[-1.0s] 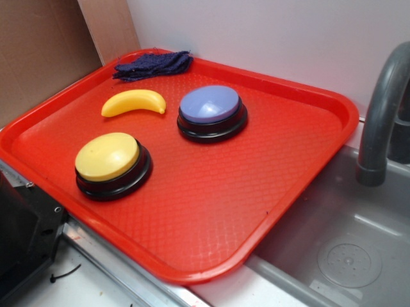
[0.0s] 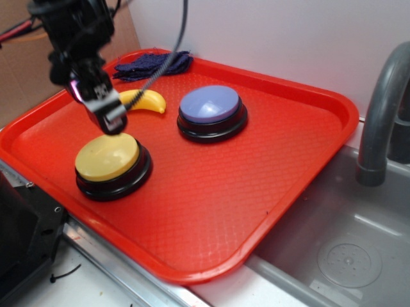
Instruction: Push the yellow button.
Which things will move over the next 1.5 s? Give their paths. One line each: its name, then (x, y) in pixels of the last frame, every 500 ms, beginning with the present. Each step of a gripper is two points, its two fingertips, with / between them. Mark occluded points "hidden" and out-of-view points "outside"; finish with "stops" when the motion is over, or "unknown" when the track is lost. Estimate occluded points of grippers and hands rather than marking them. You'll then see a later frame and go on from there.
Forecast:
robot's right gripper: (94, 98)/(117, 120) (122, 138)/(143, 165) (116, 138)/(136, 166) (95, 109)/(118, 133)

